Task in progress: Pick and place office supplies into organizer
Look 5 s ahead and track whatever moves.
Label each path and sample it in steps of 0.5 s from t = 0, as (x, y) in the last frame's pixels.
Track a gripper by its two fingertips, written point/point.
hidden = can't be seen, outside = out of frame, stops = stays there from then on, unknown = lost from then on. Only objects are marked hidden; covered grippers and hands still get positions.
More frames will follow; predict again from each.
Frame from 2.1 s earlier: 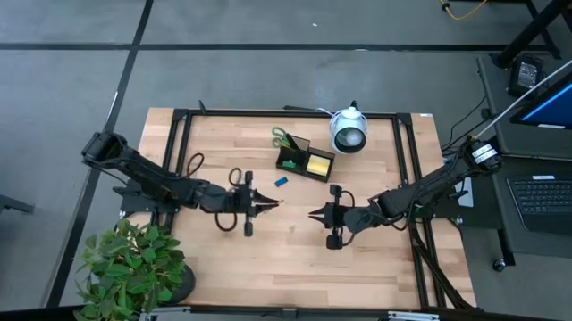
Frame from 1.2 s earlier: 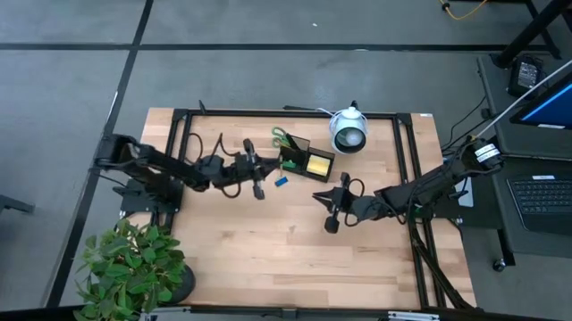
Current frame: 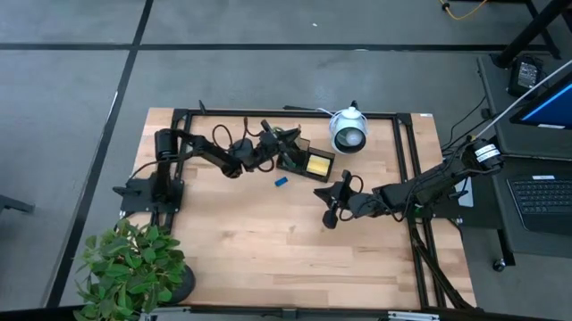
robot's left gripper: (300, 130)/(300, 131) (306, 132)/(306, 133) (305, 133)/(307, 136) (303, 130)/(307, 135) (307, 143)/(310, 149) (287, 172)/(289, 179) (281, 176)/(284, 185) (280, 176)/(283, 184) (278, 179)/(281, 186) (277, 182)/(280, 188) (277, 184)/(278, 187)
robot's right gripper: (313, 193)/(314, 191) (313, 194)/(314, 192) (313, 195)/(314, 193) (313, 195)/(314, 193) (312, 202)/(312, 200) (311, 204)/(312, 202) stops

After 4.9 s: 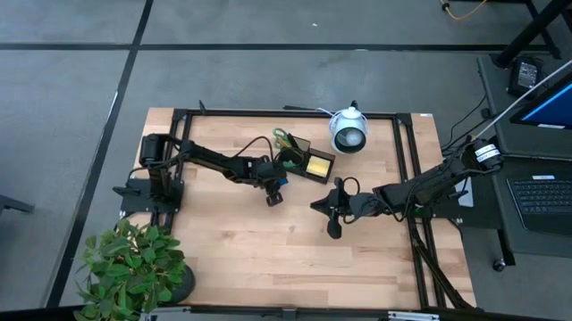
blue eraser: (282, 182) (286, 176) (290, 169) (289, 159) (288, 159) (287, 159) stops
robot's left gripper: (277, 184)/(278, 187) (279, 184)/(280, 186) (286, 171)/(287, 173) (285, 159)/(286, 161) (282, 159)/(283, 161) (284, 159)/(286, 163) (285, 160)/(287, 165) (288, 165)/(288, 167) (267, 173)/(267, 173) (249, 178)/(249, 178) (240, 182)/(240, 183)
robot's right gripper: (310, 207)/(310, 205) (310, 207)/(311, 205) (310, 207)/(311, 205) (310, 207)/(310, 205) (310, 207)/(311, 205) (310, 207)/(311, 205) (310, 207)/(311, 205) (310, 215)/(310, 213) (299, 227)/(299, 226) (294, 238)/(290, 228) (294, 230)/(291, 221)

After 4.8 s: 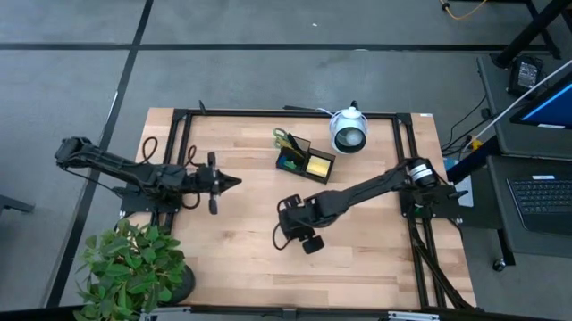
robot's right gripper: (295, 234)/(291, 226) (295, 231)/(291, 222) (295, 235)/(290, 227) (295, 237)/(289, 229) (293, 234)/(290, 231) (290, 233)/(288, 230) (287, 222)/(285, 219) (287, 187)/(285, 183) (291, 164)/(290, 160) stops

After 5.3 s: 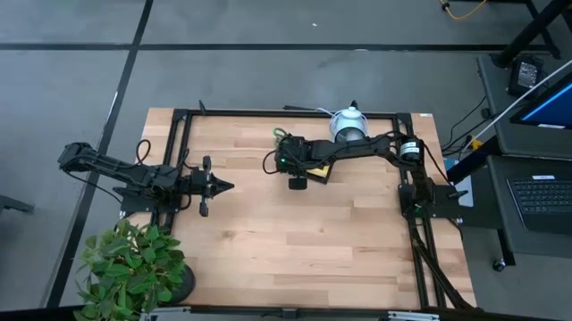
robot's left gripper: (234, 186)/(234, 186) (234, 186)/(234, 186) (234, 185)/(234, 185) (228, 180)/(228, 180) (226, 175)/(226, 175) (227, 168)/(227, 168) (226, 156)/(226, 156) (223, 150)/(223, 150) stops
robot's right gripper: (289, 166)/(289, 162) (289, 167)/(289, 161) (285, 162)/(285, 156) (276, 172)/(276, 171) (272, 199)/(272, 198) (302, 203)/(302, 202) (324, 196)/(324, 196) (347, 191)/(347, 190) (356, 195)/(356, 194) stops

